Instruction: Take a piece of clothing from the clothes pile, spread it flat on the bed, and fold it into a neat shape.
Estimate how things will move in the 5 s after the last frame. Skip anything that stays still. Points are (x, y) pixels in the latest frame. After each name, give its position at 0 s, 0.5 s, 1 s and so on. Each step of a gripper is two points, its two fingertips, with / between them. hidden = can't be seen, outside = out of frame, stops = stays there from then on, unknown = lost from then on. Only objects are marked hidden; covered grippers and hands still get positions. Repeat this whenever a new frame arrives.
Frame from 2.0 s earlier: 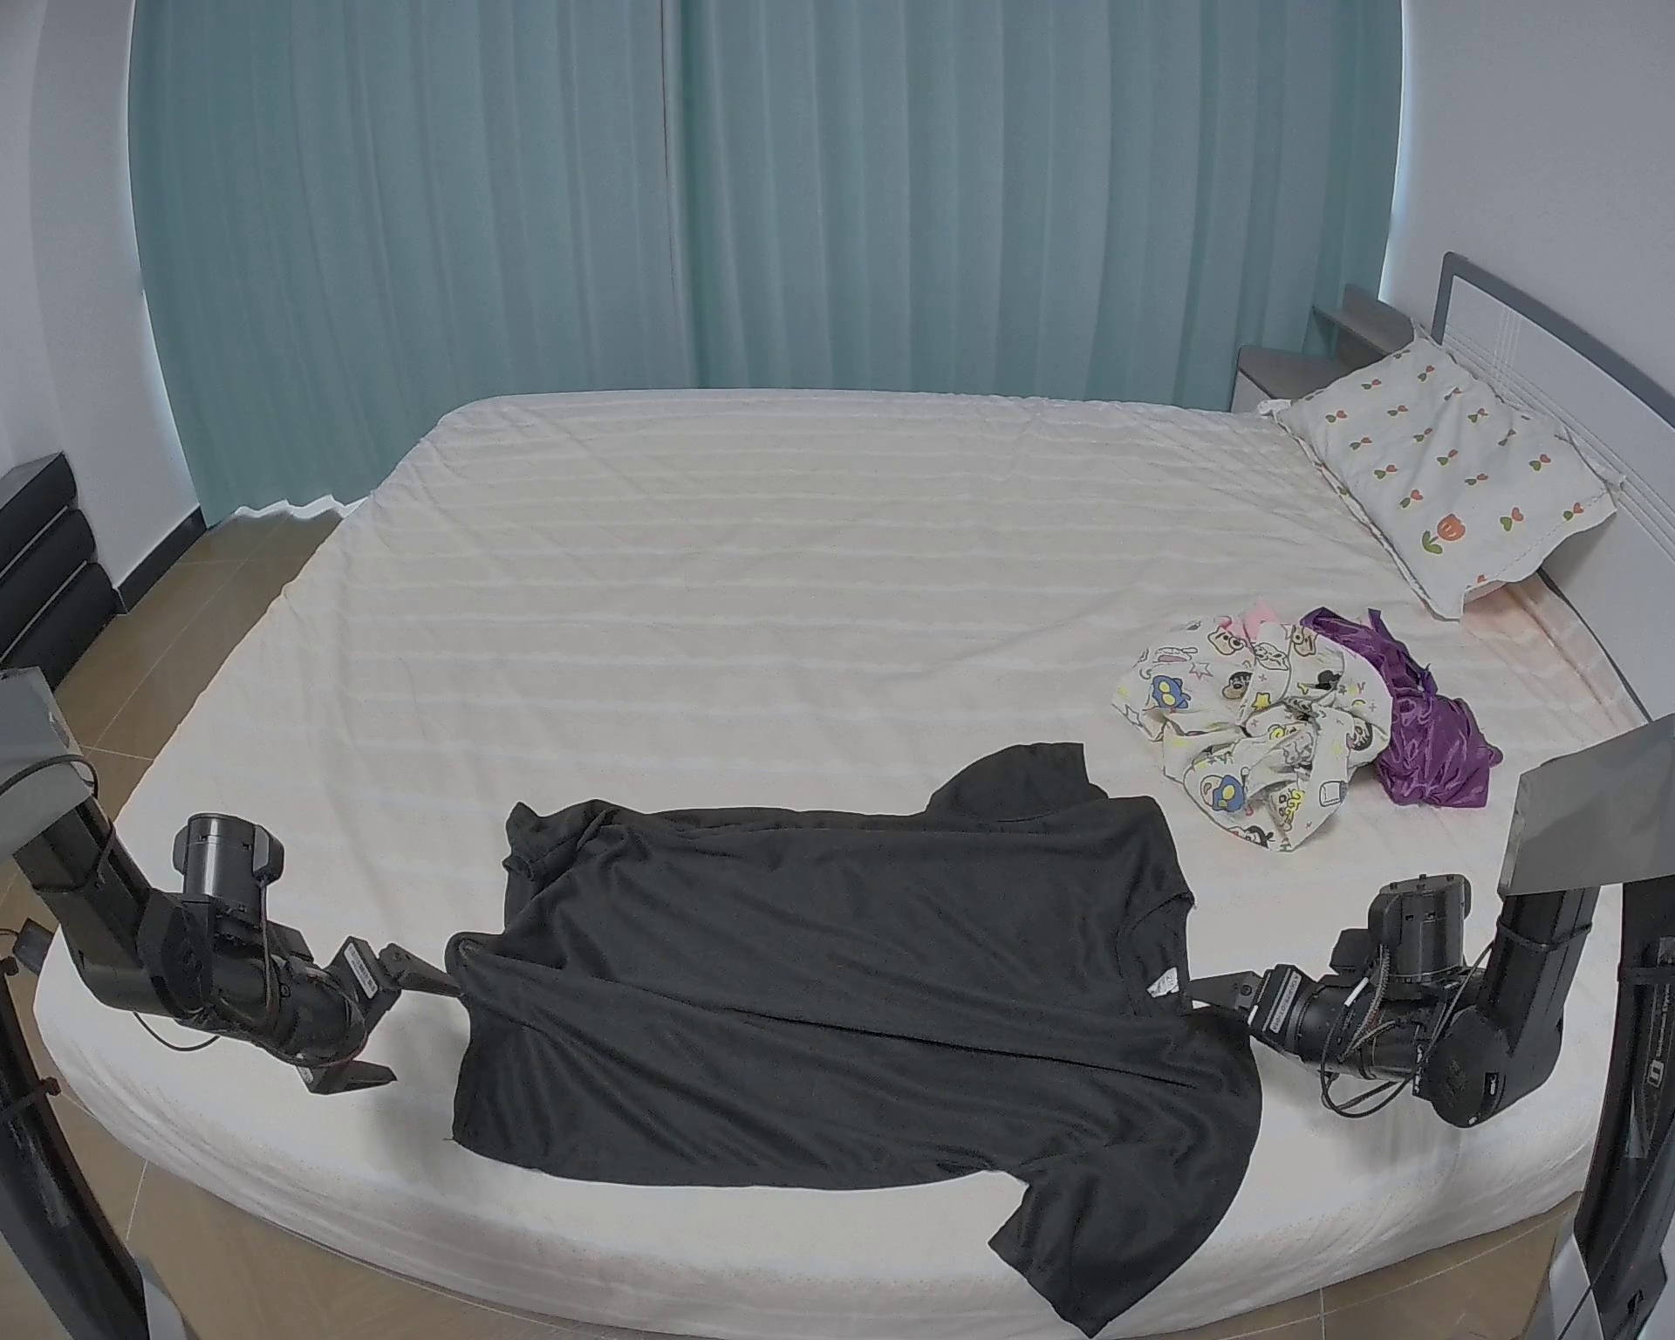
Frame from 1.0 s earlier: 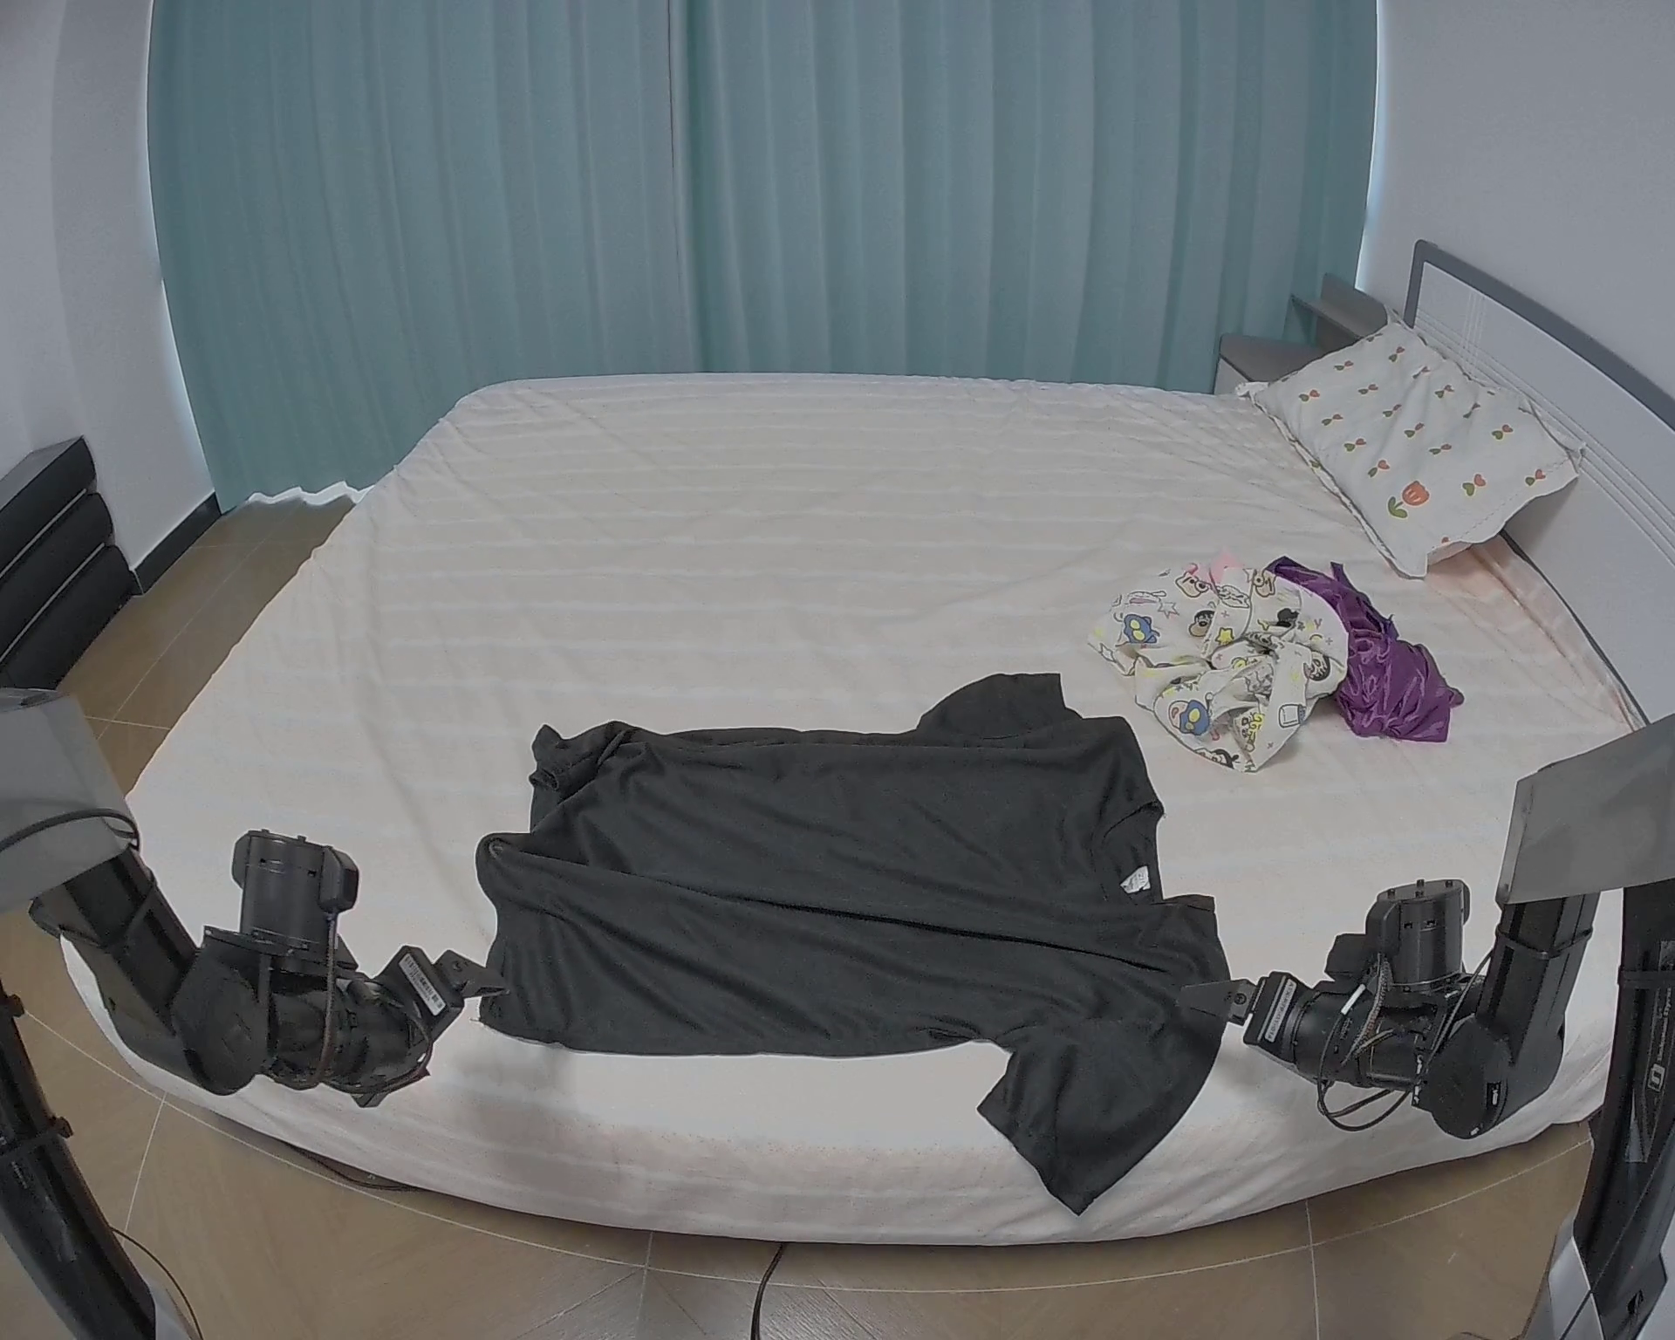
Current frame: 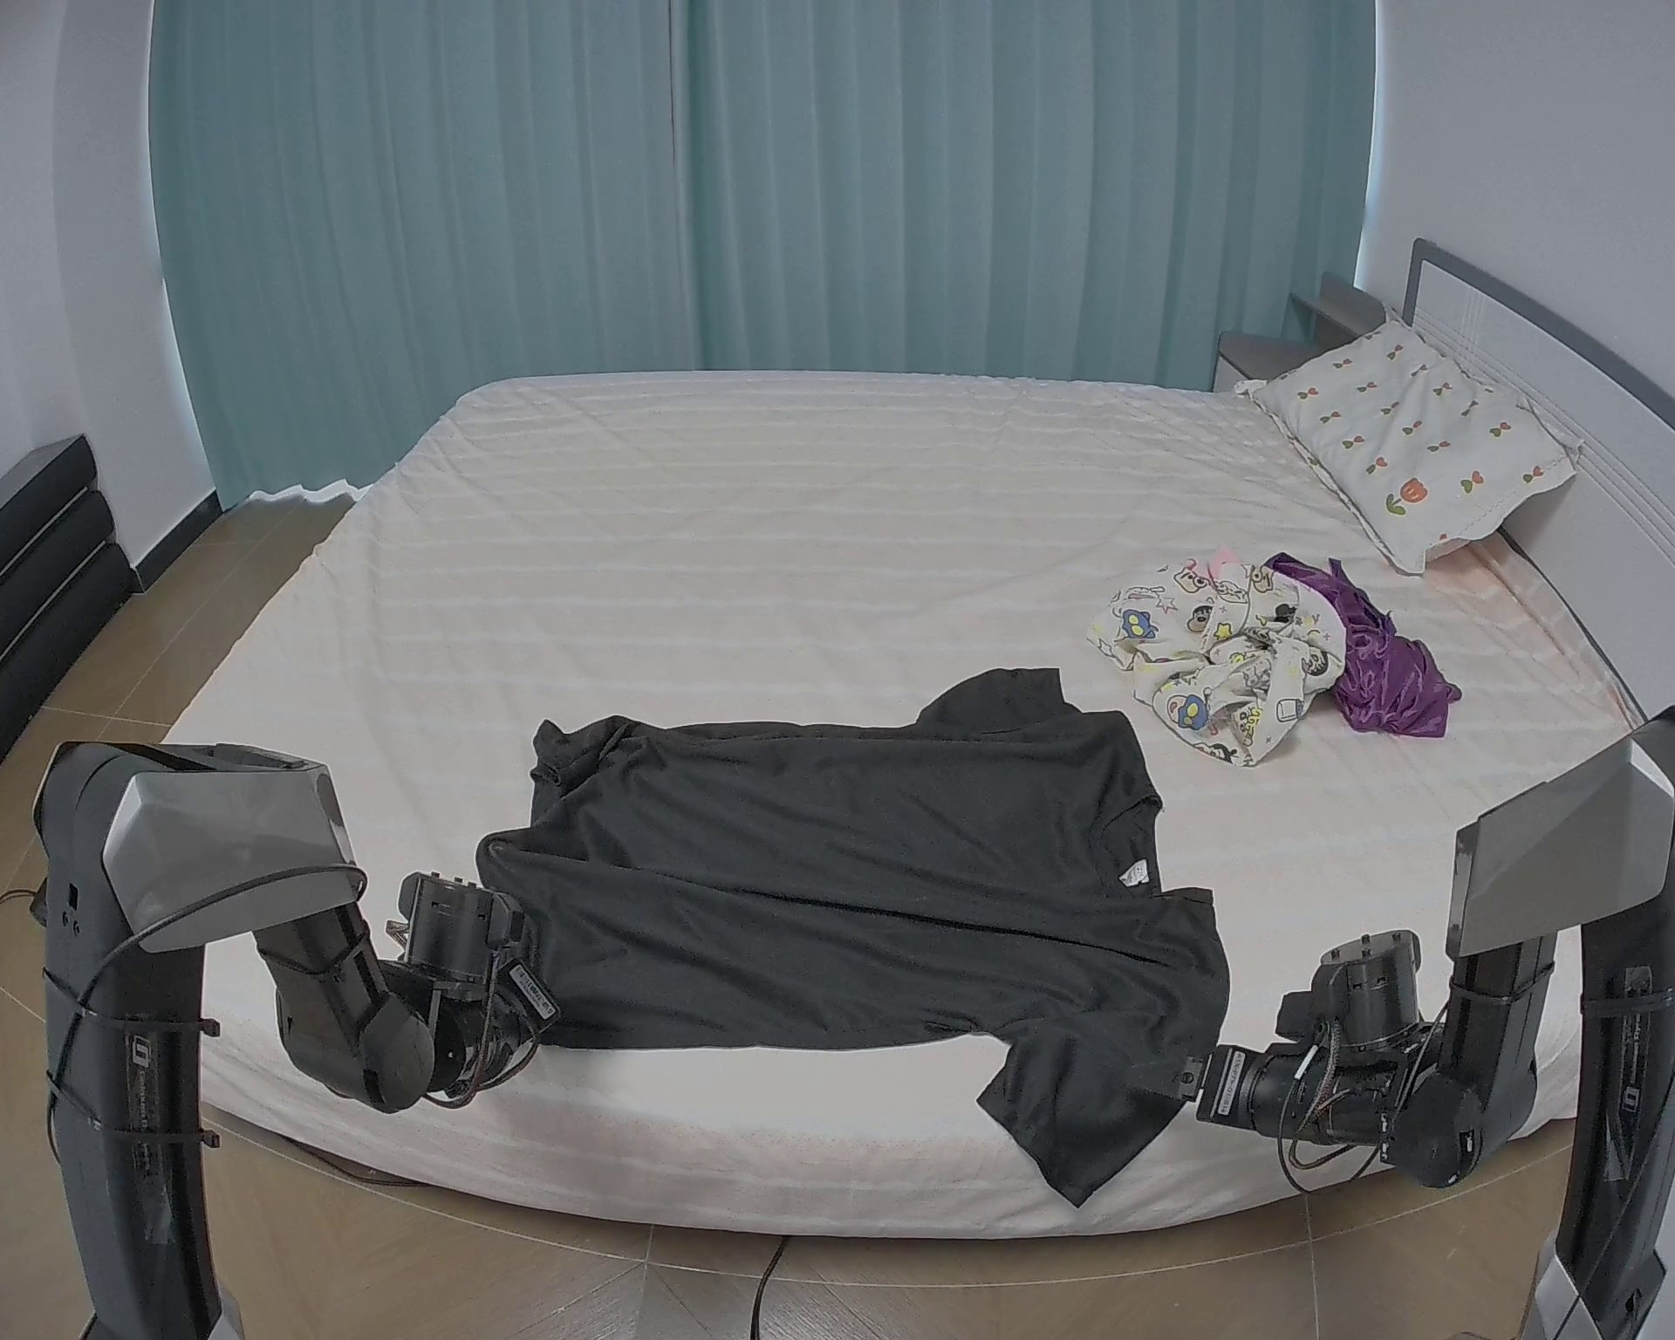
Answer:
black T-shirt: (877, 900) (872, 903) (874, 911) (876, 930) (877, 942) (875, 959) (874, 1007) (876, 1057) (900, 1063) (920, 1088) (921, 1110)
robot's left gripper: (514, 1018)/(524, 1010) (494, 1018)/(500, 1013) (494, 1029)/(500, 1025) (478, 1078)/(484, 1074) (435, 1104)/(526, 1048) (435, 1034)/(510, 954) (437, 1020)/(510, 939) (438, 1024)/(512, 943) (432, 1017)/(504, 935) (435, 1021)/(508, 939) (484, 996)/(552, 906)
robot's right gripper: (1136, 1070)/(1219, 1092) (1128, 1058)/(1181, 1070) (1201, 1096)/(1206, 1097) (1231, 1115)/(1236, 1115) (1188, 1100)/(1276, 1101) (1187, 1016)/(1265, 1042) stops

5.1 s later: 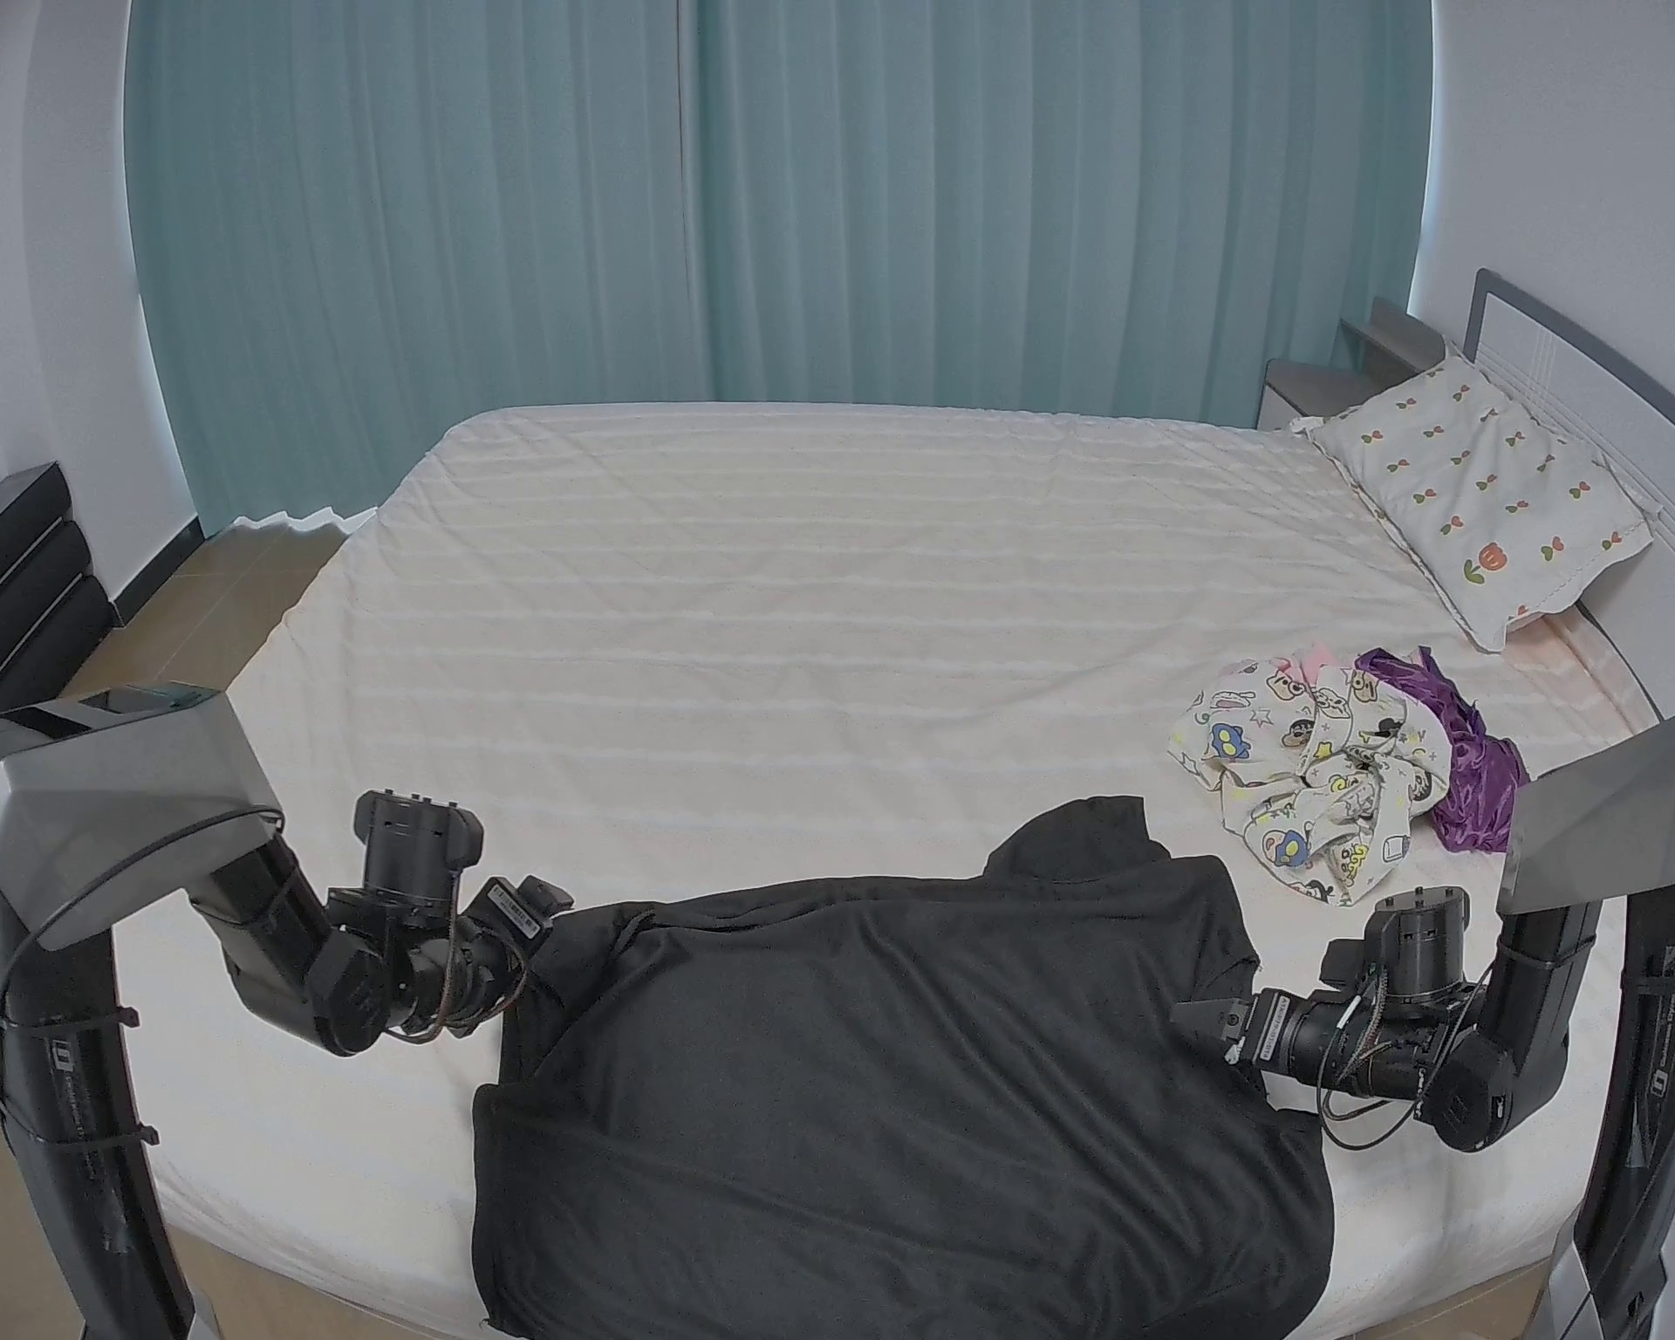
black T-shirt: (921, 1112) (921, 1112) (921, 1112) (910, 1101) (908, 1099) (908, 1099) (908, 1099) (913, 1088) (921, 1070) (920, 1066) (916, 1056)
robot's left gripper: (494, 990)/(563, 903) (527, 991)/(606, 916) (554, 922)/(559, 918) (518, 836)/(522, 832) (521, 843)/(536, 825) (483, 893)/(548, 815) (478, 940)/(536, 850) (475, 944)/(530, 850) (477, 919)/(531, 824) (503, 880)/(562, 794) (544, 874)/(595, 824)
robot's right gripper: (1178, 1009)/(1257, 1035) (1181, 1007)/(1259, 1033) (1183, 1006)/(1260, 1033) (1182, 1004)/(1259, 1032) (1181, 903)/(1251, 946) (1138, 764)/(1208, 812) (1092, 781)/(1166, 821) (1118, 786)/(1122, 789) (1151, 685)/(1155, 687) (1147, 712)/(1150, 714) (1143, 727)/(1147, 729)

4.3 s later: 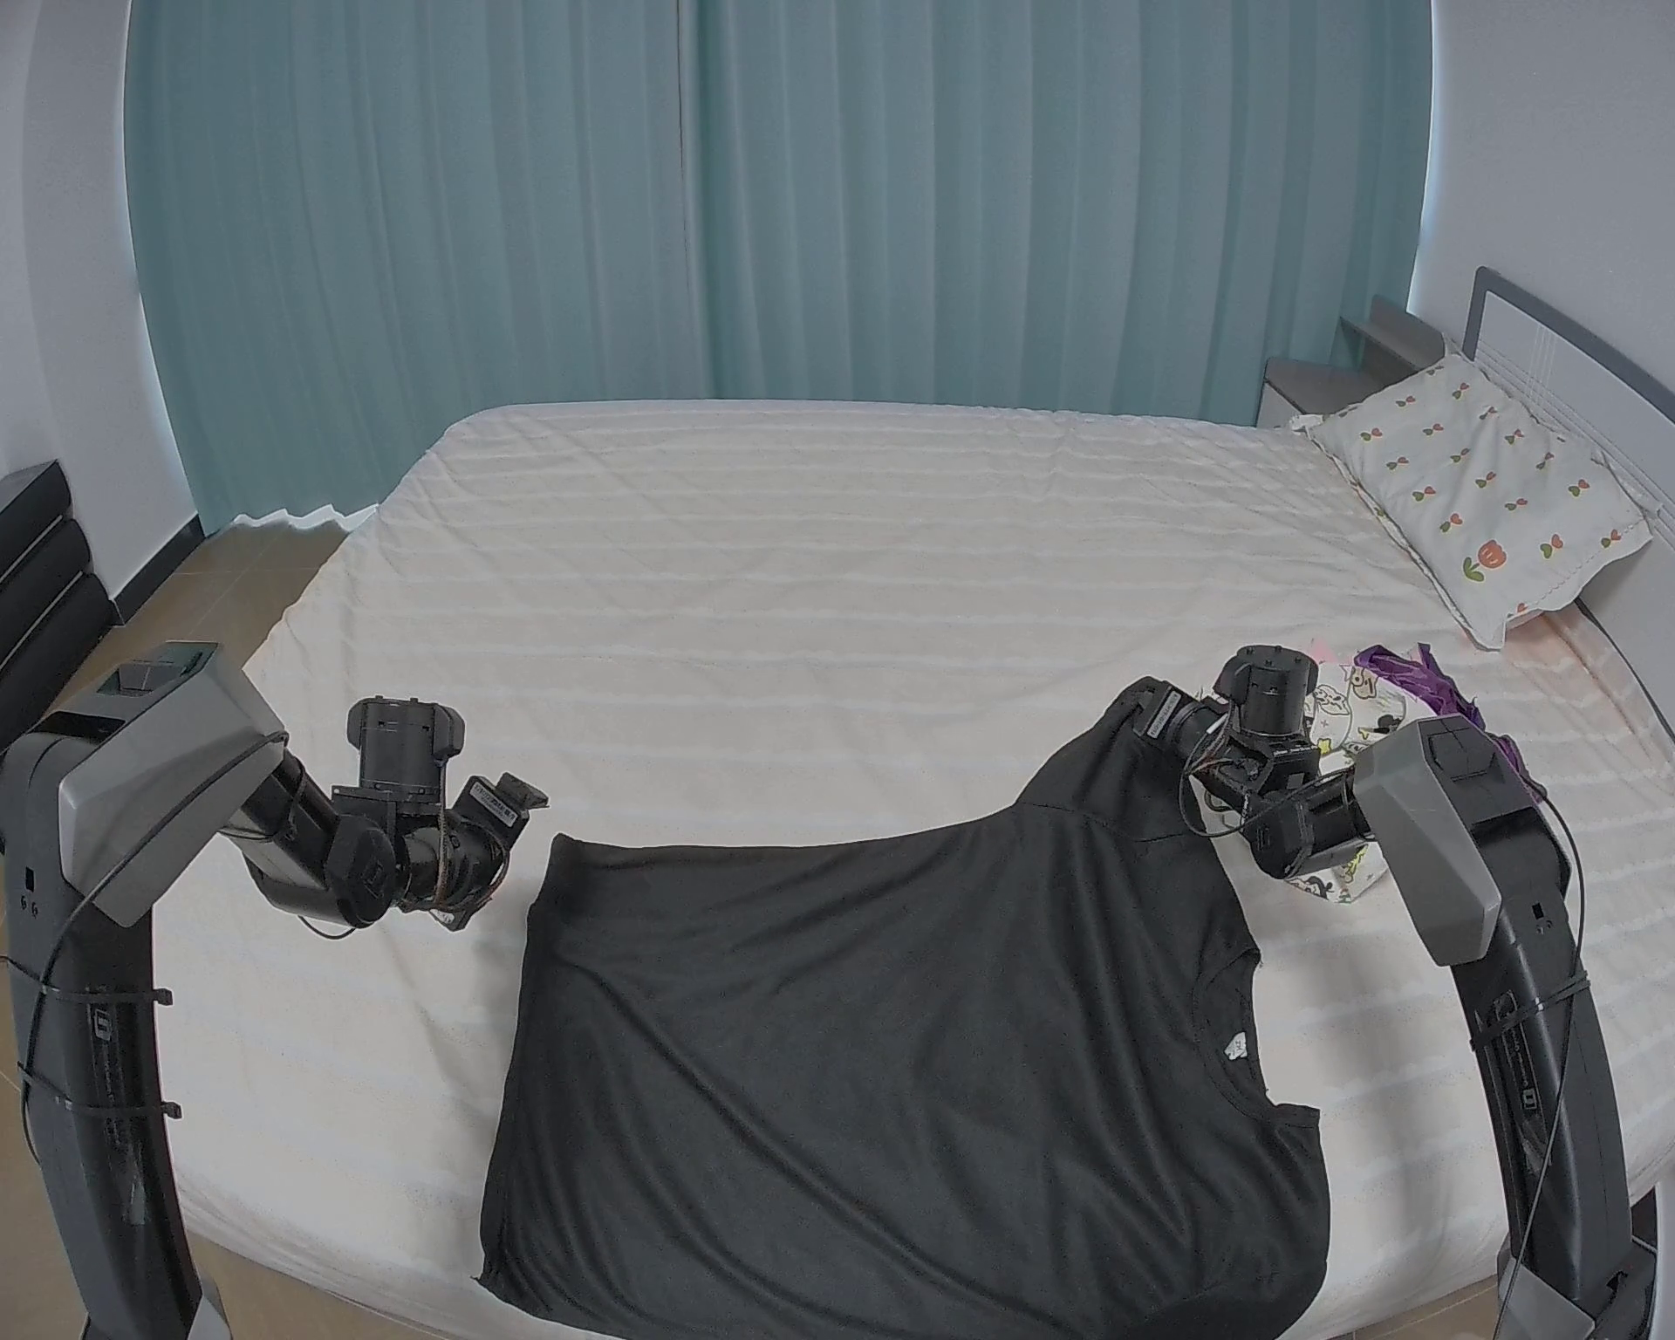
black T-shirt: (921, 1070) (917, 1060) (913, 1050) (908, 1043) (903, 1052) (903, 1054) (903, 1052) (905, 1019) (909, 963) (911, 937) (911, 937)
robot's left gripper: (486, 894)/(542, 803) (536, 880)/(602, 801) (565, 847)/(569, 843) (532, 787)/(536, 783) (542, 821)/(564, 800) (504, 849)/(573, 781) (475, 901)/(546, 824) (470, 1040)/(541, 953) (485, 1126)/(562, 1044) (483, 1094)/(564, 1022) (499, 1090)/(567, 1049)
robot's right gripper: (1149, 699)/(1152, 701) (1145, 725)/(1149, 728) (1143, 724)/(1147, 727) (1162, 676)/(1165, 678) (1142, 713)/(1164, 726) (1139, 719)/(1208, 761) (1166, 781)/(1239, 824) (1213, 879)/(1283, 929) (1225, 965)/(1284, 1024) (1223, 979)/(1283, 1037) (1222, 980)/(1283, 1038)

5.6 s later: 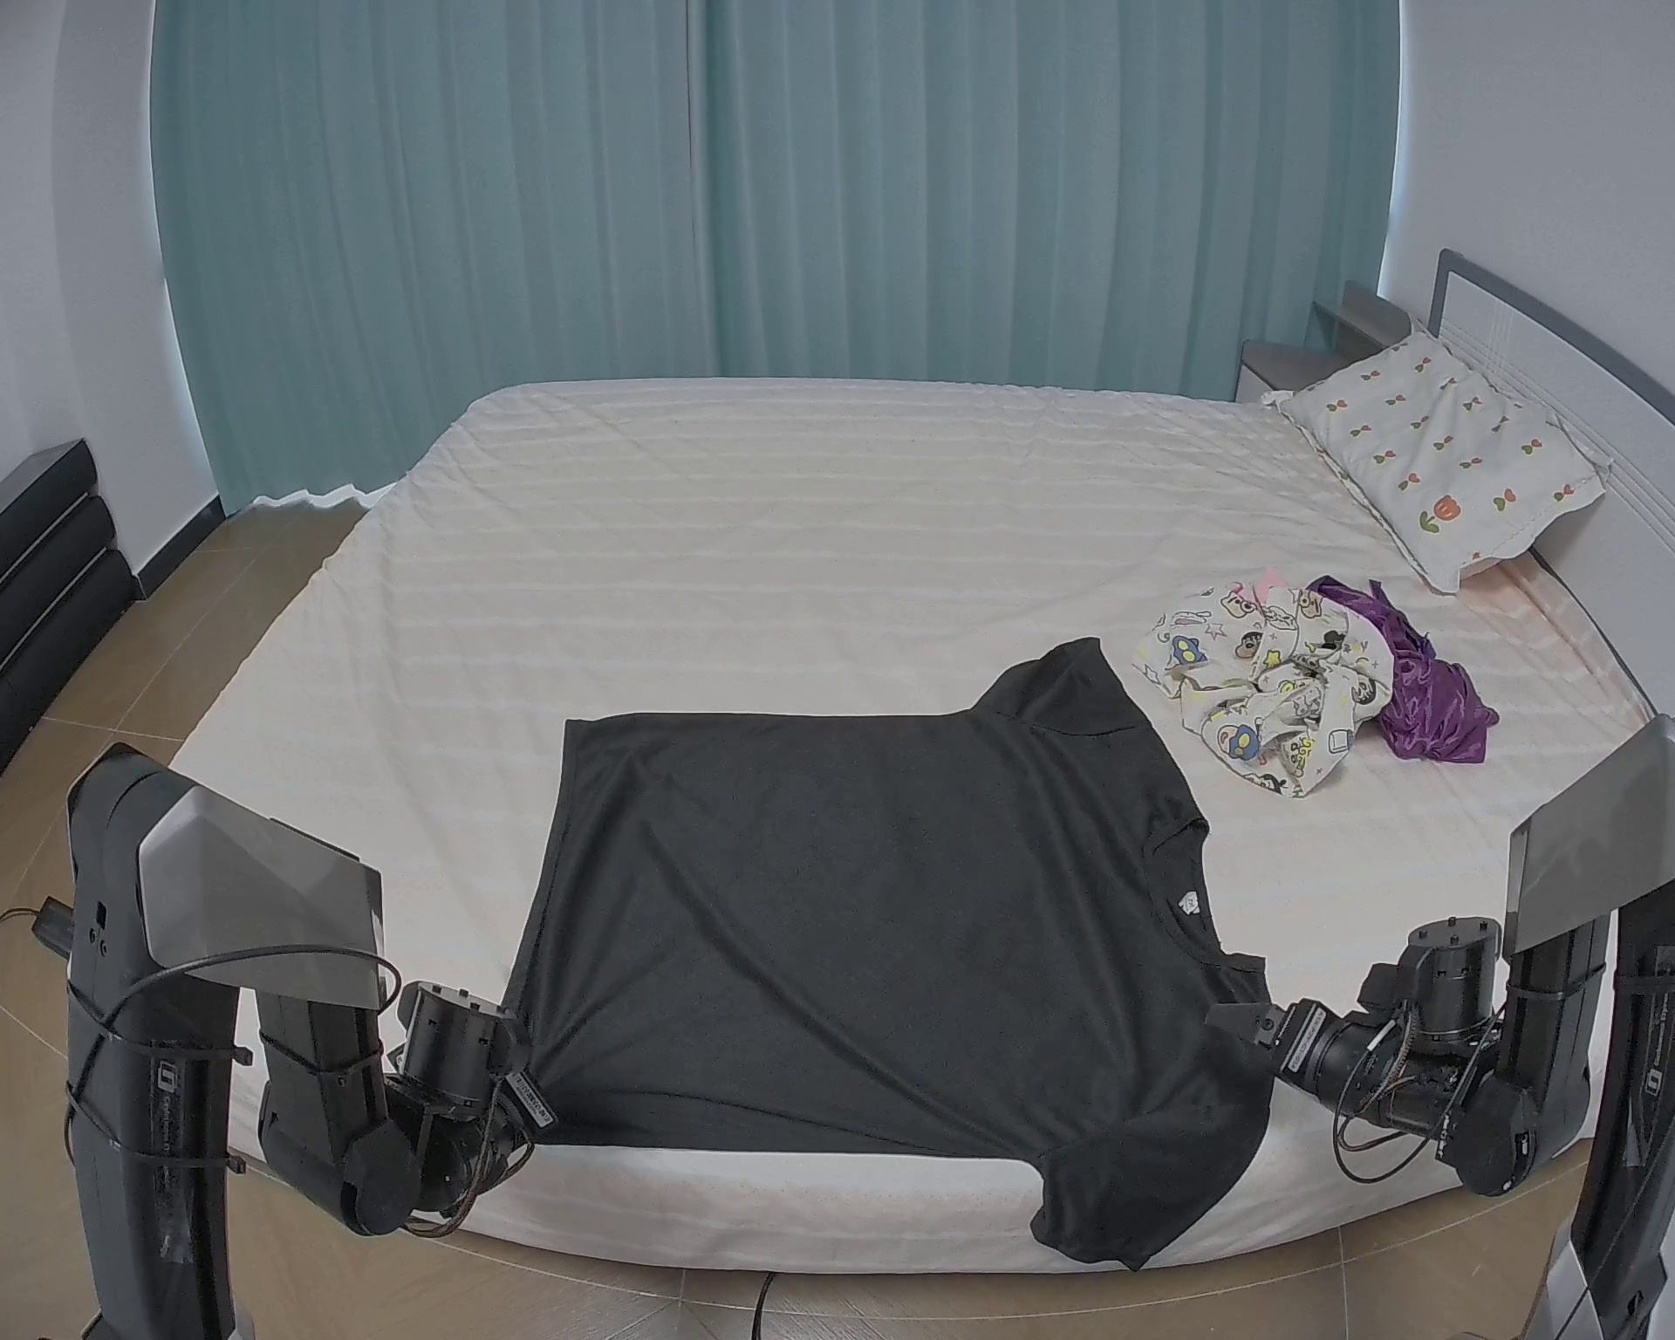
black T-shirt: (900, 940) (900, 940) (900, 938) (902, 924) (904, 901) (906, 892) stops
robot's left gripper: (502, 1108)/(508, 1104) (505, 1102)/(511, 1097) (506, 1095)/(512, 1091) (502, 1048)/(507, 1044) (516, 1005)/(521, 1000) (521, 1015)/(526, 1010) (523, 1020)/(528, 1015) (524, 1021)/(529, 1016) (523, 1021)/(528, 1016) (521, 1019)/(526, 1014) (503, 1001)/(508, 996)
robot's right gripper: (1215, 1010)/(1283, 1057) (1195, 1018)/(1266, 1056) (1211, 1037)/(1234, 1045) (1220, 946)/(1224, 948) (1170, 888)/(1223, 906) (1203, 905)/(1271, 950) (1164, 1045)/(1242, 1083) (1128, 1114)/(1217, 1138) (1107, 1147)/(1201, 1163) (1175, 1149)/(1180, 1150) (1229, 1080)/(1233, 1082)

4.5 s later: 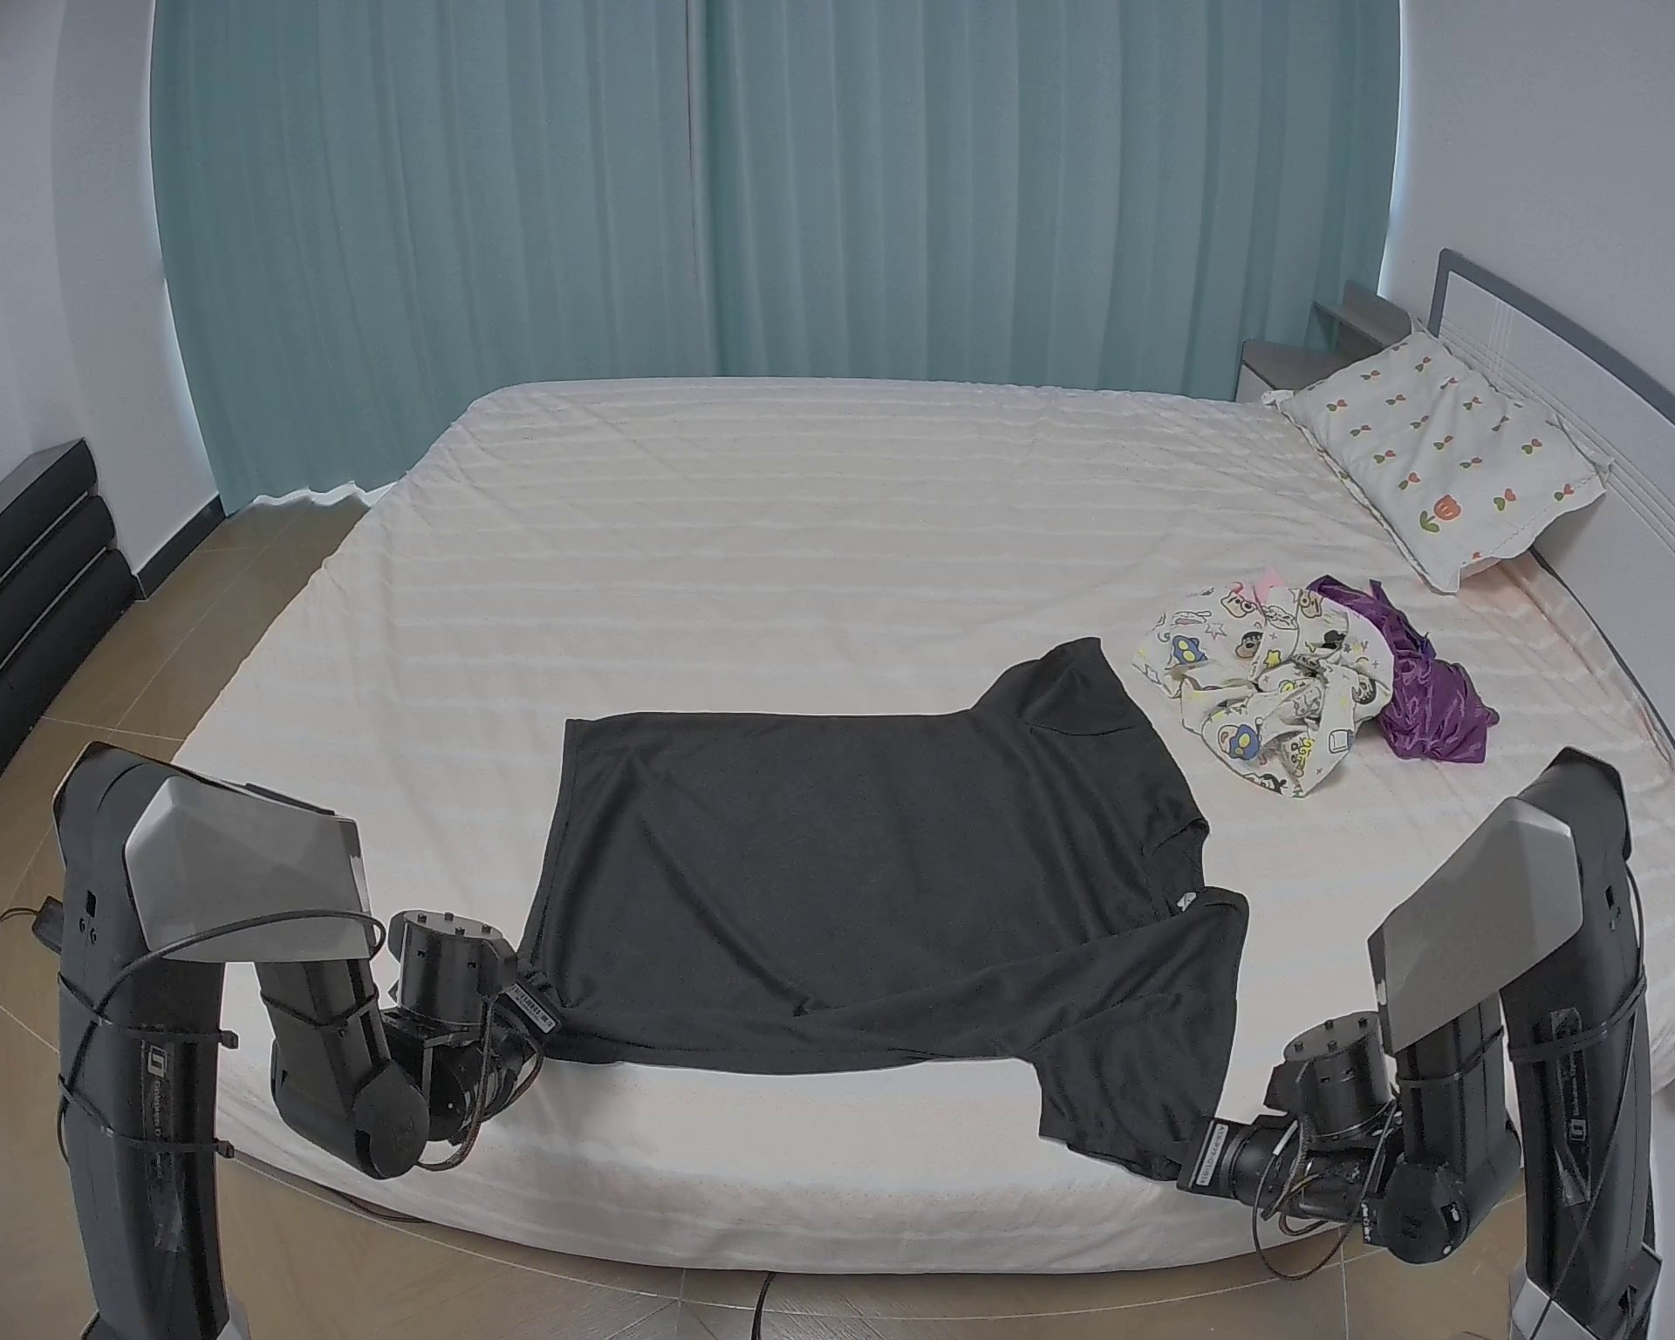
black T-shirt: (906, 892) (897, 884) (889, 876) (887, 895) (887, 921) (886, 937) (883, 912) (895, 886) (895, 881) (886, 893) (877, 915)
robot's left gripper: (521, 1019)/(526, 1014) (503, 1001)/(508, 996) (475, 970)/(481, 965) (464, 1025)/(471, 1021) (451, 1090)/(458, 1087) (458, 1122)/(465, 1119) (457, 1059)/(463, 1055) (471, 935)/(477, 930) (473, 949)/(479, 945) (465, 1035)/(471, 1031) (446, 1088)/(453, 1084)
robot's right gripper: (1175, 1149)/(1180, 1150) (1229, 1080)/(1233, 1082) (1265, 939)/(1269, 941) (1276, 1009)/(1280, 1011) (1273, 1105)/(1277, 1105) (1262, 1076)/(1267, 1076) (1234, 938)/(1238, 939) (1201, 852)/(1206, 853) (1216, 818)/(1220, 820) (1270, 907)/(1274, 909) (1312, 1003)/(1317, 1003)

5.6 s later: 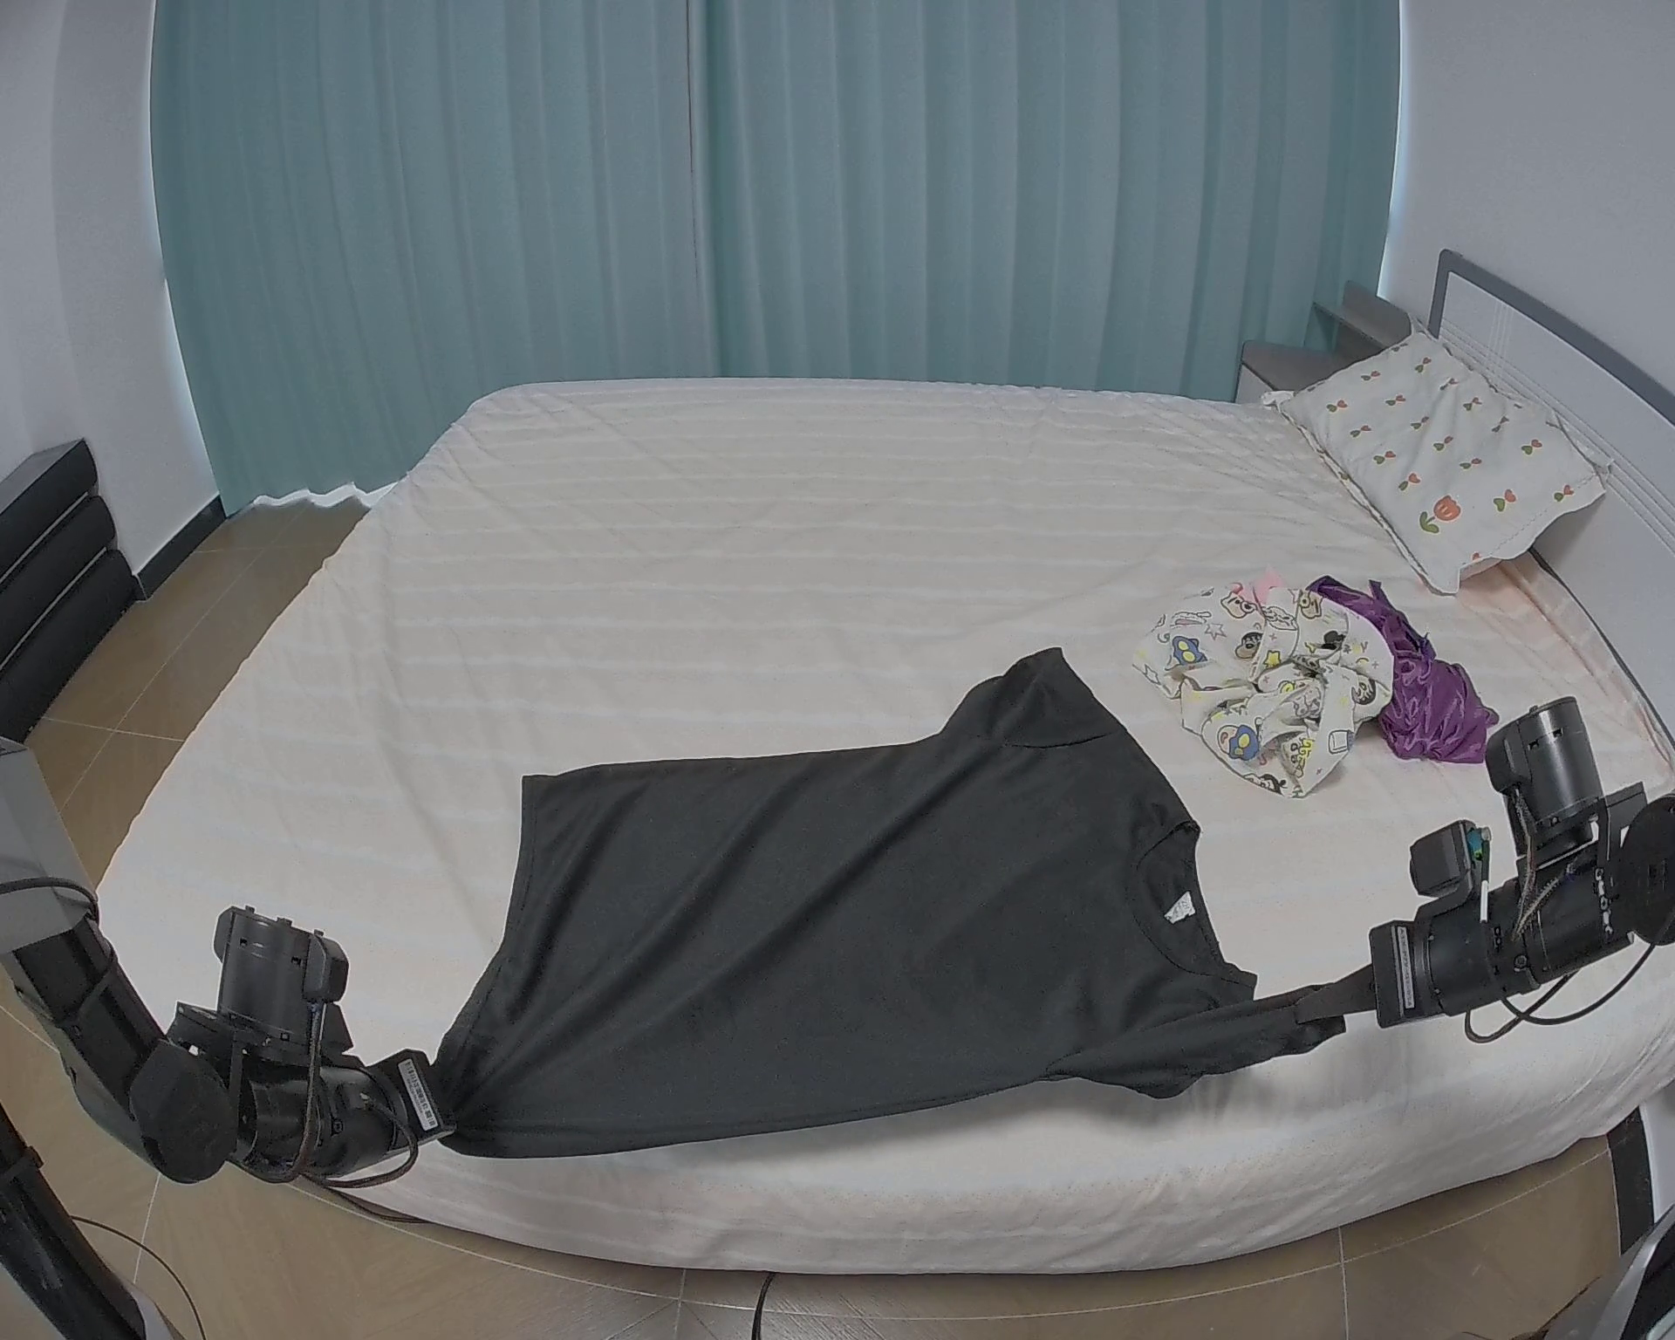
black T-shirt: (869, 929) (879, 900) (881, 896) (882, 892) (882, 890) (882, 894) (882, 924) (879, 991) stops
robot's left gripper: (439, 1119)/(446, 1116) (449, 1015)/(455, 1012) (473, 961)/(479, 957) (488, 947)/(493, 943) (468, 970)/(545, 910) (444, 969)/(516, 894) (458, 1014)/(515, 915) (462, 1044)/(519, 947) stops
robot's right gripper: (1300, 1007)/(1305, 1007) (1275, 918)/(1280, 918) (1229, 860)/(1234, 861) (1192, 836)/(1197, 838) (1145, 836)/(1199, 869) (1162, 798)/(1214, 887) (1164, 811)/(1210, 907) (1115, 923)/(1180, 1001) (1095, 951)/(1168, 1016) (1096, 968)/(1173, 1028) (1103, 983)/(1180, 1035)

